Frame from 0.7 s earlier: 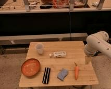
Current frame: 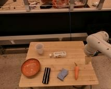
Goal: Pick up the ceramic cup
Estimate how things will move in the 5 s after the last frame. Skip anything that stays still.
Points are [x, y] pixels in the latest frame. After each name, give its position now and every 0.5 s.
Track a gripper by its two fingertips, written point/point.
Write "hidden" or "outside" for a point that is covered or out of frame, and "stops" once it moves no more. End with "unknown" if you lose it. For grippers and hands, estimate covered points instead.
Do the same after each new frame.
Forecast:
robot's right gripper: [85, 64]/[82, 51] [85, 64]/[82, 51] [85, 63]/[81, 51] [79, 59]/[74, 47] [73, 56]/[68, 45] [69, 54]/[63, 44] [66, 53]/[59, 43] [68, 53]/[61, 43] [63, 52]/[55, 43] [61, 51]/[53, 43] [58, 51]/[49, 43]

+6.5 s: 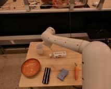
robot's right gripper: [52, 51]/[43, 46] [50, 51]/[41, 47] [49, 51]/[40, 47] [48, 52]/[39, 48] [48, 52]/[39, 49] stops

